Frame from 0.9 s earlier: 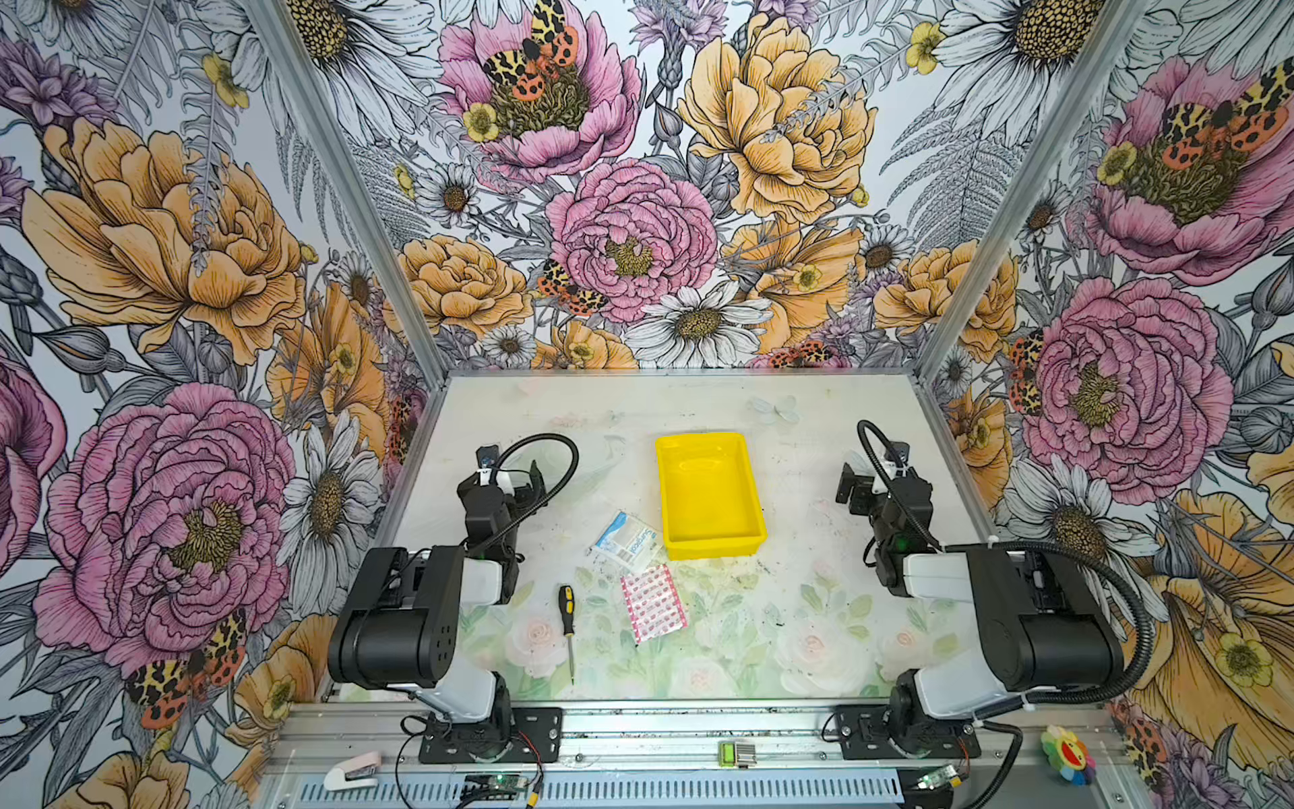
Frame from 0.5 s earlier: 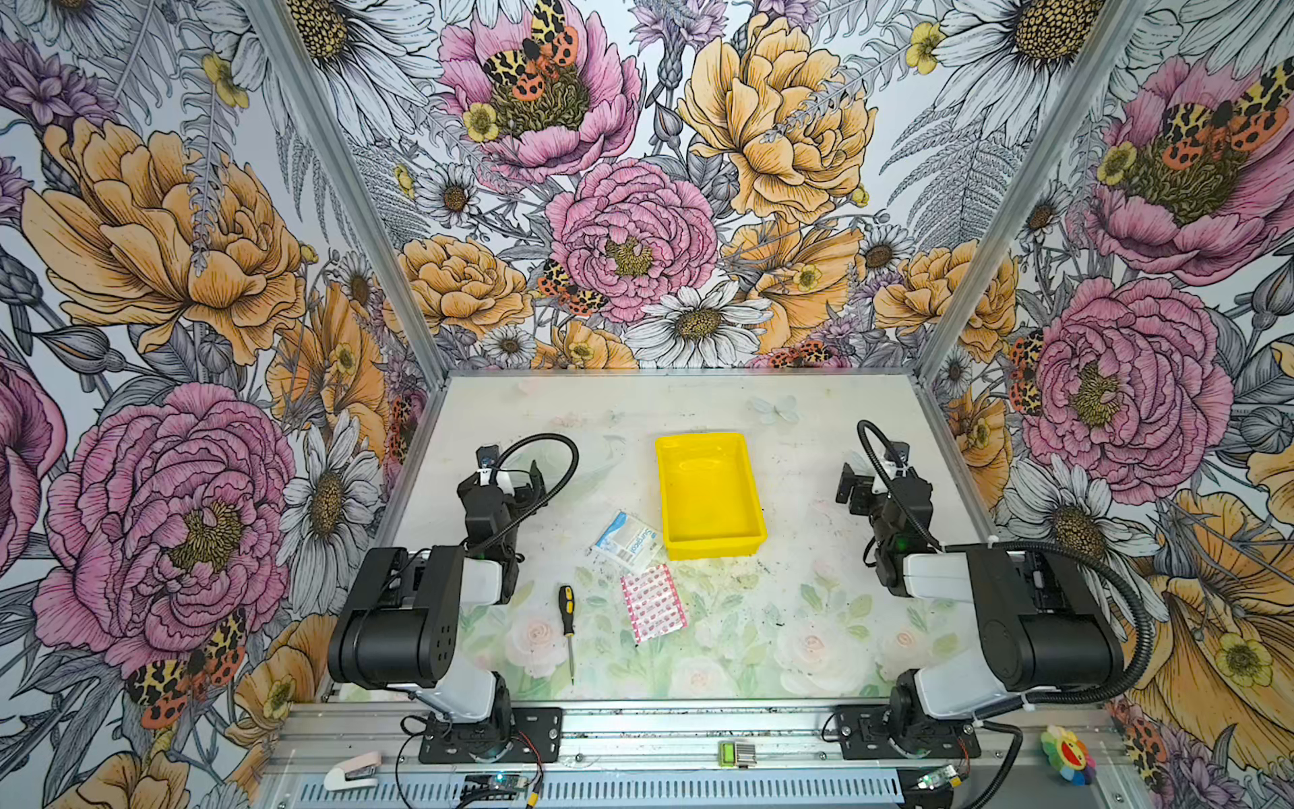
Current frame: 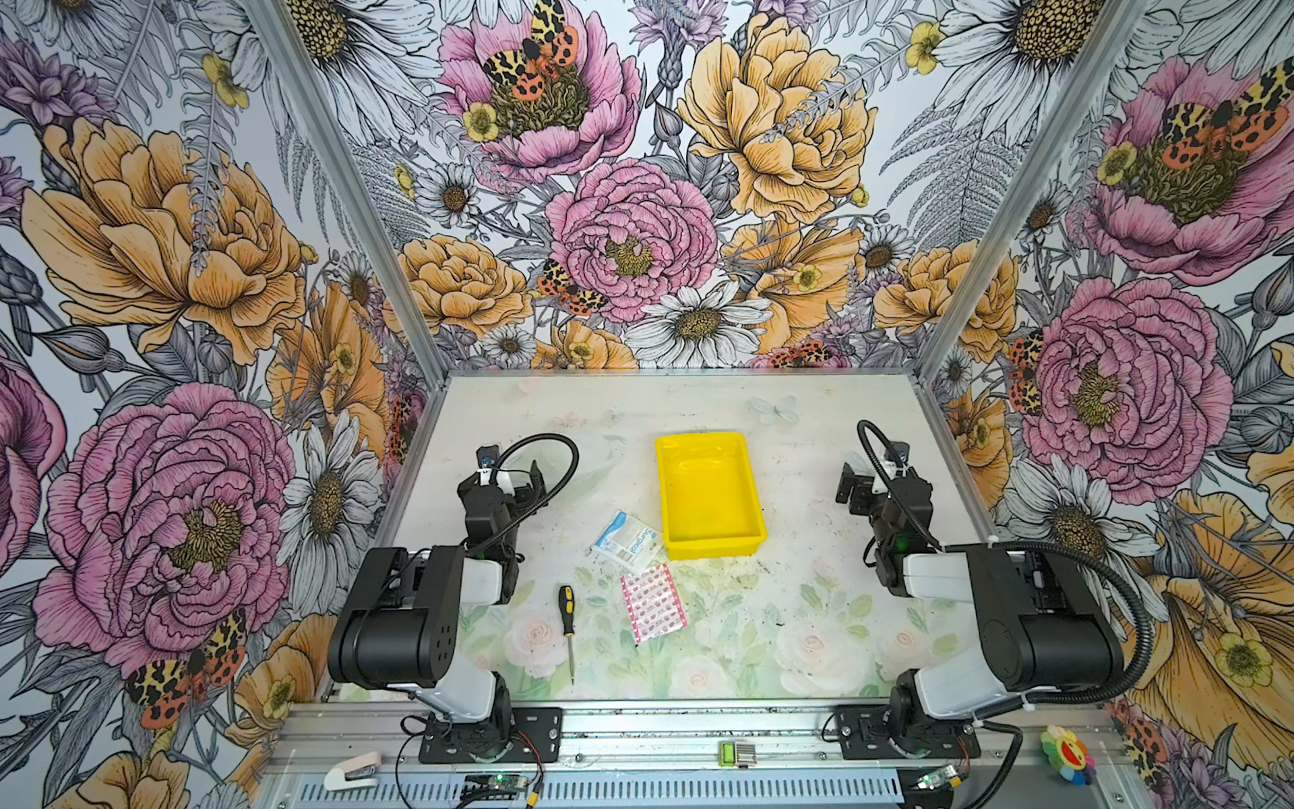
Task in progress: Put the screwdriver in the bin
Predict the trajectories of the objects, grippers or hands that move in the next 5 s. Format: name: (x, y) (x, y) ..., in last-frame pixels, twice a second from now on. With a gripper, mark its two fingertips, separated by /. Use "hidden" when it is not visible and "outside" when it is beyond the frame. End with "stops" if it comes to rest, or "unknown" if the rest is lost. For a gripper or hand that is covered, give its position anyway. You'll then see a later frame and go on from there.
black and yellow screwdriver: (568, 625) (568, 625) (568, 625) (568, 625) (568, 625) (568, 625) (568, 625) (568, 625) (568, 625) (571, 625) (592, 593)
left gripper: (501, 463)/(536, 463) (501, 463)/(536, 463) (495, 459)/(529, 459) (494, 434)/(527, 432) (527, 454)/(556, 455) (555, 522)/(585, 522) (550, 582)/(593, 570) (544, 603)/(587, 594) (546, 612)/(581, 604) (554, 614)/(577, 610) (574, 589)/(596, 583)
right gripper: (837, 498)/(847, 465) (837, 498)/(847, 465) (837, 496)/(845, 464) (836, 482)/(844, 450) (791, 500)/(791, 466) (728, 545)/(706, 510) (715, 587)/(675, 554) (721, 598)/(677, 565) (724, 599)/(679, 565) (727, 595)/(684, 561) (738, 578)/(698, 541)

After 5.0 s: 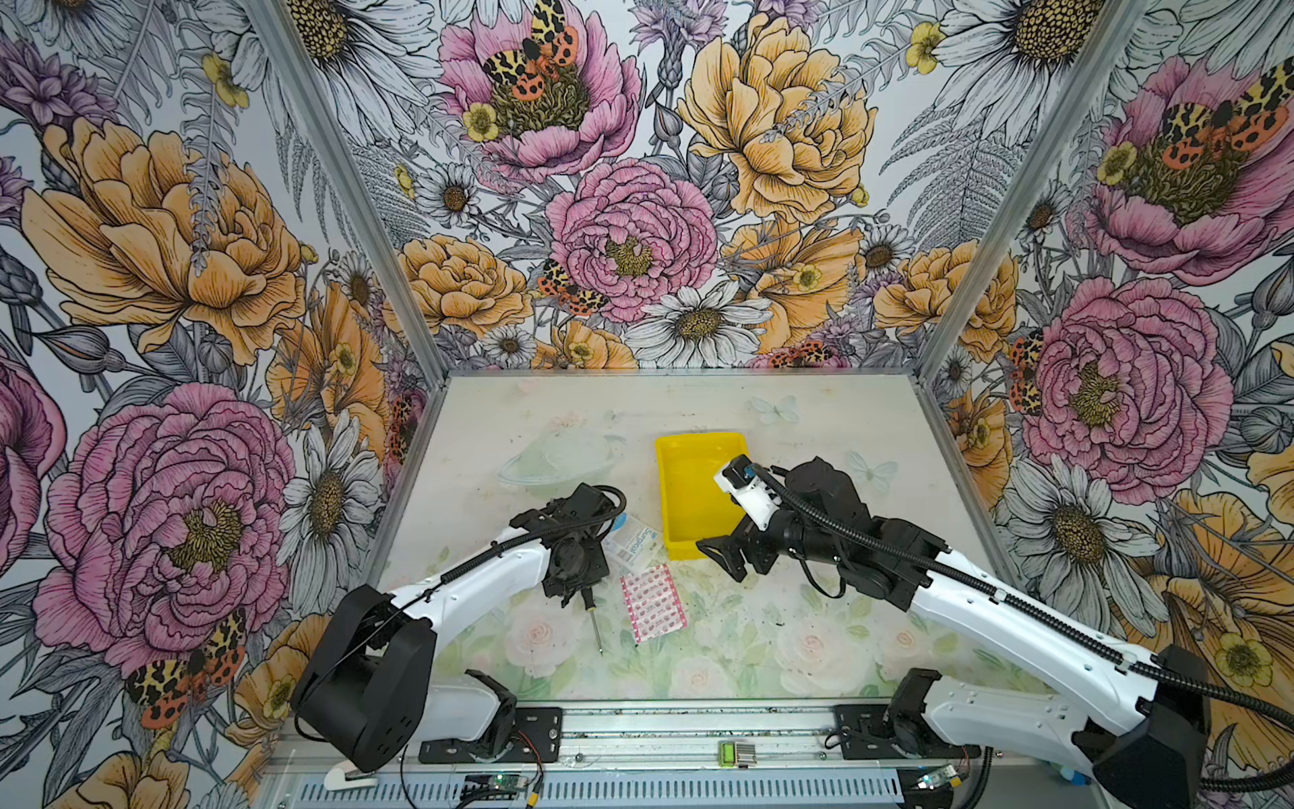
black and yellow screwdriver: (588, 599) (649, 518) (701, 478) (703, 488) (702, 498) stops
left gripper: (570, 595)/(592, 589) (632, 512)/(653, 508) (685, 474)/(707, 468) (688, 483)/(710, 478) (689, 492)/(710, 488) (686, 497)/(714, 491) (694, 487)/(736, 481) (655, 482)/(691, 479) (557, 480)/(587, 486) (507, 478)/(538, 481) (490, 473)/(523, 473)
right gripper: (736, 580)/(696, 544) (769, 536)/(738, 497) (795, 511)/(776, 471) (800, 518)/(783, 477) (804, 525)/(788, 482) (809, 527)/(793, 483) (817, 526)/(801, 480) (831, 518)/(826, 473) (840, 528)/(846, 487) (845, 532)/(855, 494) (843, 520)/(853, 486)

